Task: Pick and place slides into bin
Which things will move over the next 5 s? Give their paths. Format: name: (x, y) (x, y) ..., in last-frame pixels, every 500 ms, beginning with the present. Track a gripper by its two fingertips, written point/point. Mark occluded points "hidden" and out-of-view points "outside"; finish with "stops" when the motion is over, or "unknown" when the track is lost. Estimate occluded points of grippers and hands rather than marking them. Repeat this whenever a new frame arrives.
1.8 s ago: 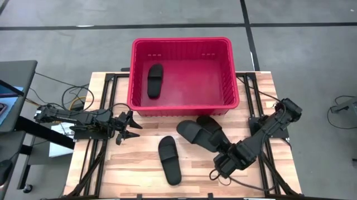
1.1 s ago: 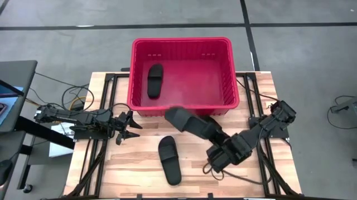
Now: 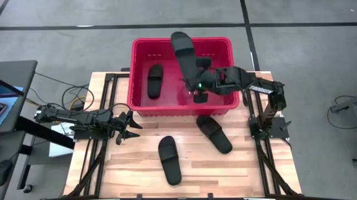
black slide sandal: (185, 57) (182, 49) (172, 66) (170, 75) (170, 79) stops
robot's right gripper: (192, 76)/(192, 76) (185, 69)/(185, 69) (175, 81)/(175, 81) (173, 87)/(173, 87) (172, 89)/(172, 89) (170, 89)/(170, 89) (170, 90)/(171, 88) (170, 90)/(170, 88) (170, 92)/(171, 87) (171, 89)/(171, 84) (167, 75)/(167, 70)

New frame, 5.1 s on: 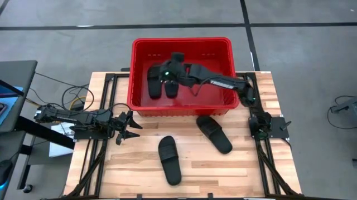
robot's right gripper: (169, 71)/(170, 66) (191, 67)/(192, 61) (205, 93)/(206, 87) (214, 115)/(213, 109) (233, 120)/(233, 115) (232, 141)/(232, 137) (232, 153)/(232, 148) (228, 154)/(227, 149) (227, 155)/(225, 151) stops

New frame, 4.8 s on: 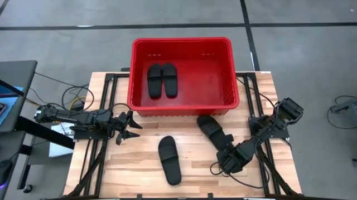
black slide sandal: (214, 134) (213, 136) (212, 138) (210, 149) (207, 152) (204, 135) (201, 109) (200, 76) (208, 66) (209, 70) (209, 75)
robot's right gripper: (226, 152)/(225, 152) (225, 153)/(225, 153) (224, 156)/(224, 156) (226, 169)/(226, 169) (226, 170)/(225, 170) (224, 155)/(224, 155) (213, 134)/(213, 134) (208, 94)/(208, 94) (211, 77)/(211, 77) (208, 81)/(208, 81) (210, 82)/(210, 82)

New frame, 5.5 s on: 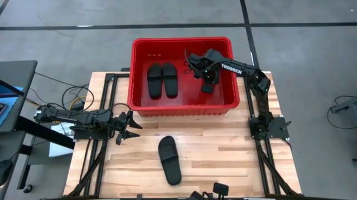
robot's right gripper: (211, 83)/(211, 83) (210, 84)/(211, 82) (210, 86)/(211, 81) (214, 85)/(215, 80) (208, 83)/(210, 78) (205, 127)/(202, 122) (198, 153)/(196, 148) (191, 172)/(189, 167) (174, 172)/(173, 167) (174, 172)/(173, 167) (177, 178)/(176, 173)

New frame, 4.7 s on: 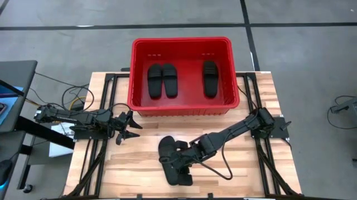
robot's right gripper: (174, 173)/(174, 167) (178, 182)/(177, 176) (176, 184)/(175, 179) (176, 184)/(175, 179) (177, 184)/(175, 179) (176, 188)/(174, 183) (174, 187)/(174, 182) (176, 187)/(175, 182) (177, 185)/(176, 180) (180, 187)/(179, 181) (179, 188)/(178, 179)

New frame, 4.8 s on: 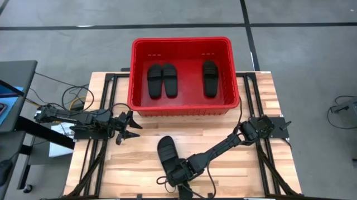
black slide sandal: (170, 159) (170, 159) (170, 159) (171, 159) (175, 158) (174, 155) (172, 149) (170, 144) (175, 125) (184, 95) (194, 66)
robot's right gripper: (180, 189)/(178, 179) (178, 184)/(177, 176) (178, 183)/(176, 175) (175, 178)/(175, 177) (175, 177)/(175, 177) (172, 171)/(172, 171) (170, 177)/(170, 177) (173, 168)/(173, 167) (181, 143)/(181, 143) (192, 106)/(192, 105) (197, 80)/(197, 80)

